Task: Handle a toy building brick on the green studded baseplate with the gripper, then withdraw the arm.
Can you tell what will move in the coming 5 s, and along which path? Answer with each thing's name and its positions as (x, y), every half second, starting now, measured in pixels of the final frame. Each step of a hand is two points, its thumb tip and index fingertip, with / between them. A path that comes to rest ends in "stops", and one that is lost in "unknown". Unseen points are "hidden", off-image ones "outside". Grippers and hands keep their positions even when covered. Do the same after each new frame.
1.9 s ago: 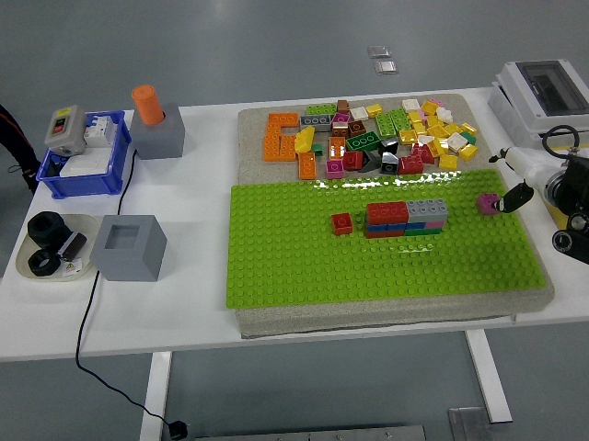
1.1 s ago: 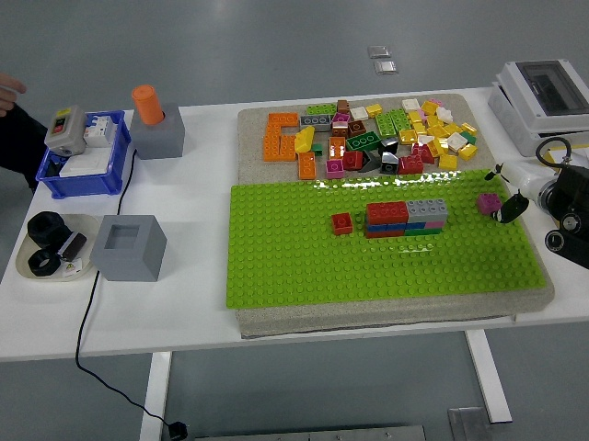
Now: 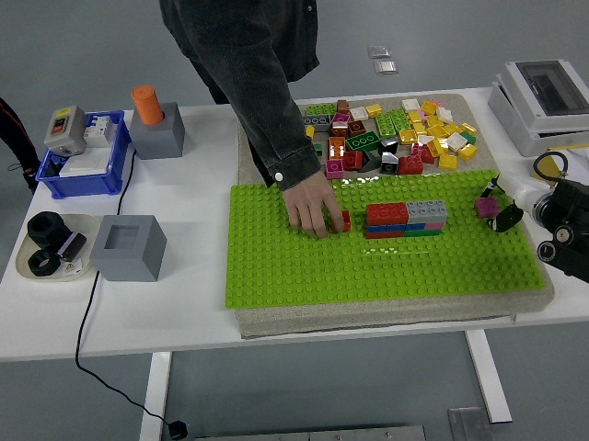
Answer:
pink square brick: (487, 207) (484, 206) (482, 206) (480, 206) (482, 201) (485, 187) (459, 161) (392, 183) (373, 203) (375, 204) (378, 203)
red square brick: (341, 221) (330, 23) (342, 9) (355, 1) (361, 4) (362, 16) (466, 100) hidden (486, 206) stops
white and black robot hand: (488, 221)/(481, 197) (486, 220)/(480, 196) (483, 218)/(478, 196) (481, 217)/(476, 196) (482, 213)/(479, 191) (482, 199)/(482, 177) (456, 174)/(455, 149) (392, 197)/(384, 172) (375, 216)/(365, 192) (376, 216)/(367, 193) (378, 215)/(372, 192)
human hand on the left: (334, 209)/(341, 231) (329, 14)/(329, 34) (340, 5)/(342, 17) (340, 1)/(345, 9) (328, 3)/(335, 13) (307, 8)/(315, 17) (246, 18)/(241, 26) outside (297, 2)/(286, 8) (257, 9)/(253, 6) outside
human hand on the right: outside (414, 23)/(411, 33) (376, 10)/(372, 19) (358, 6)/(352, 12) (361, 5)/(355, 16) (355, 10)/(358, 28) (456, 95)/(472, 109) (485, 178)/(498, 192) (484, 182)/(497, 201) (273, 32)/(279, 40) (237, 58)/(241, 62)

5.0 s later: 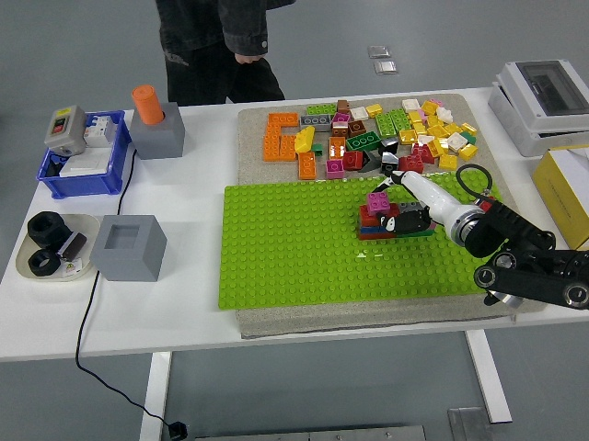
white and black robot hand: (378, 215)/(372, 192) (375, 217)/(369, 194) (374, 217)/(369, 194) (373, 217)/(370, 194) (372, 217)/(369, 194) (372, 217)/(369, 194) (371, 217)/(368, 195) (371, 218)/(368, 195) (372, 220)/(368, 195) (373, 224)/(368, 195) (377, 227)/(370, 195)

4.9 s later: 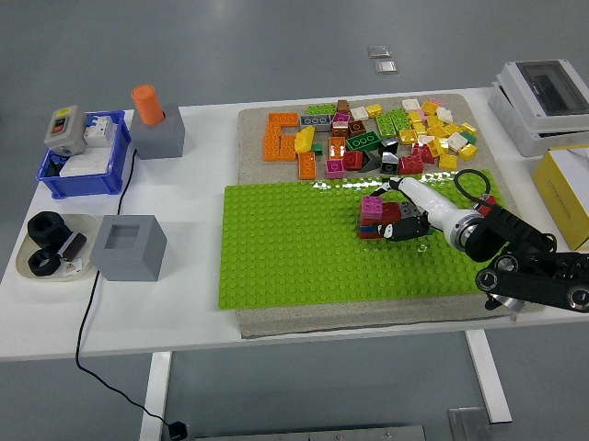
white and black robot hand: (376, 227)/(370, 196) (378, 228)/(371, 192) (366, 226)/(369, 186) (358, 219)/(370, 175) (367, 200)/(385, 158) (374, 199)/(395, 164) (372, 205)/(386, 178) (370, 211)/(372, 192) (368, 214)/(368, 197) (366, 217)/(367, 199) (366, 221)/(367, 202)

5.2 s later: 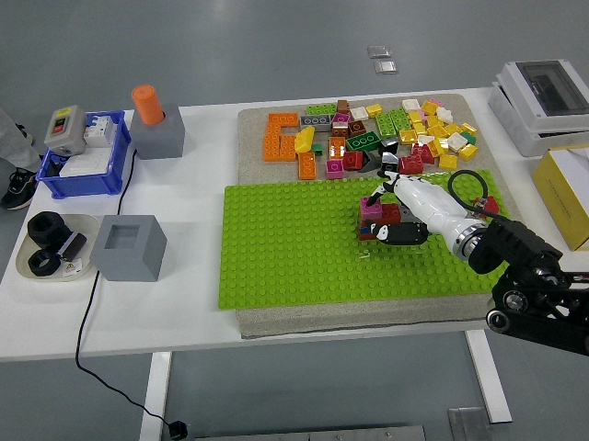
white and black robot hand: (366, 222)/(367, 204) (365, 220)/(365, 204) (364, 221)/(364, 205) (368, 220)/(368, 205) (371, 220)/(371, 205) (371, 219)/(371, 204) (373, 212)/(374, 200) (384, 188)/(386, 174) (423, 147)/(428, 130) (492, 95)/(503, 80) (534, 63)/(543, 51)

